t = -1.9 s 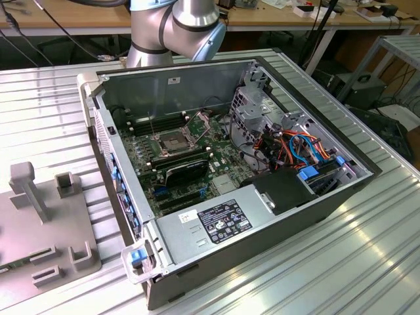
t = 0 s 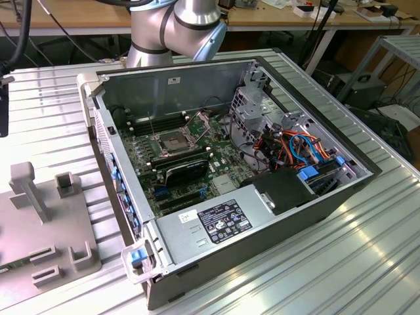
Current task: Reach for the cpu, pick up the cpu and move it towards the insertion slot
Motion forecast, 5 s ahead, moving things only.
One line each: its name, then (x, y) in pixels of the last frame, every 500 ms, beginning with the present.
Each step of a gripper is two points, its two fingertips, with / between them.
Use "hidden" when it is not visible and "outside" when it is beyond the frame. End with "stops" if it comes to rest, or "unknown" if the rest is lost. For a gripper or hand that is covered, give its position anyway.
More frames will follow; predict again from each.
square silver CPU: hidden hidden hidden hidden (23, 149) (27, 148) (34, 146) (47, 144) (62, 141) (77, 138) (94, 135)
gripper: outside (4, 159)/outside (14, 157)/outside (25, 155)/outside (53, 149)/(12, 156) (54, 148)/(13, 155) (58, 147)/(18, 154) (73, 144)/(34, 151) (85, 141)/(48, 148) (98, 139)/(62, 145) (111, 136)/(77, 142)

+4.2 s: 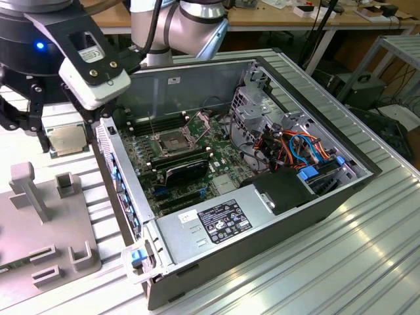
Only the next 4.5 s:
square silver CPU: (68, 140) (84, 137) (99, 134) (113, 132) (127, 129) (141, 126) (156, 123) (171, 120) (184, 118) (194, 116)
gripper: (90, 140)/(53, 146) (103, 138)/(68, 143) (118, 134)/(85, 140) (131, 132)/(99, 137) (143, 129)/(112, 134) (157, 126)/(128, 131) (168, 124)/(140, 129) (184, 121)/(157, 125) (195, 119)/(169, 123) (206, 117)/(181, 121)

